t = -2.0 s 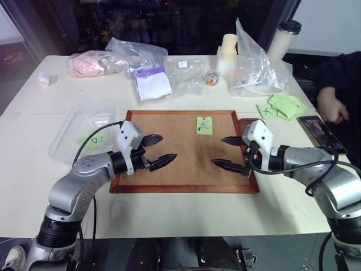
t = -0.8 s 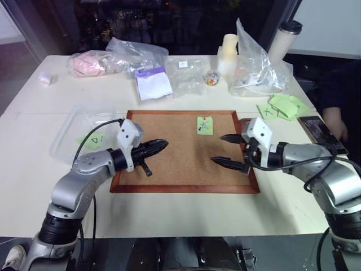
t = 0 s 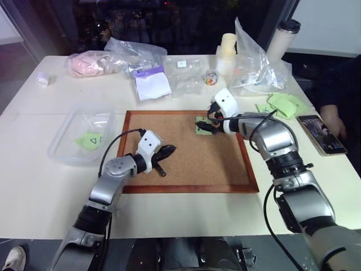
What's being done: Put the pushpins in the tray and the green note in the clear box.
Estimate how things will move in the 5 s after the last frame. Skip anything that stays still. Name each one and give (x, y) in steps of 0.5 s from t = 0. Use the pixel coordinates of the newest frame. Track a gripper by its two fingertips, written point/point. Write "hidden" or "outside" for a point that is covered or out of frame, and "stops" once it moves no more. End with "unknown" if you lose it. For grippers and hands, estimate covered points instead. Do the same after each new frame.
red pushpin: (204, 118) (202, 118) hidden hidden hidden hidden hidden hidden (257, 128) (257, 128) hidden
right gripper: (207, 113)/(195, 123) (201, 113)/(195, 121) (201, 111)/(197, 115) (201, 107)/(200, 108) (219, 113)/(216, 115) (237, 119)/(233, 121) (240, 118)/(229, 124) (214, 121)/(204, 129) (212, 125)/(202, 132) (209, 128)/(208, 129) (230, 118)/(229, 119)

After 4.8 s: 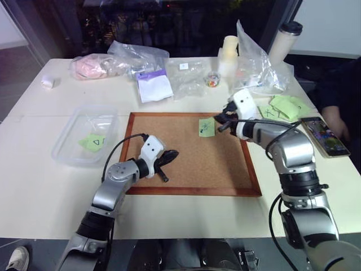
green paper note: (207, 127) (207, 127) (207, 127) (207, 127) (207, 127) (207, 127) (211, 125) (212, 124) (207, 126) (203, 129) (202, 137)
left gripper: (178, 151)/(179, 152) (178, 151)/(179, 152) (178, 151)/(179, 152) (178, 151)/(179, 152) (177, 151)/(179, 152) (177, 151)/(179, 152) (177, 151)/(179, 152) (185, 144)/(187, 145) (196, 133)/(199, 134) (204, 125)/(206, 126) (203, 130)/(203, 132)
right gripper: (214, 116)/(213, 117) (253, 122)/(252, 123) (253, 117)/(242, 123) (228, 118)/(216, 126) (207, 125)/(197, 131) (202, 129)/(198, 132) (206, 128)/(205, 129) (207, 129)/(206, 131) (203, 133)/(201, 135) (200, 137)/(199, 138) (220, 120)/(219, 122)

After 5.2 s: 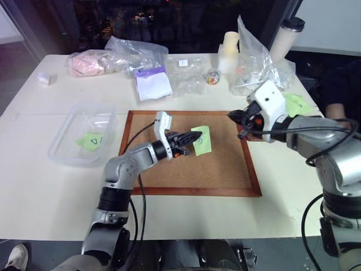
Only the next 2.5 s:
green paper note: (201, 141) (178, 138) (165, 128) (105, 111) (100, 121) (96, 131)
left gripper: (202, 132)/(202, 134) (180, 130)/(179, 132) (166, 120)/(166, 121) (105, 102)/(105, 104) (107, 103)/(118, 111) (122, 111)/(138, 124)
right gripper: (228, 113)/(227, 115) (252, 125)/(250, 126) (258, 117)/(243, 125) (229, 115)/(215, 132) (229, 118)/(216, 135) (231, 123)/(217, 138)

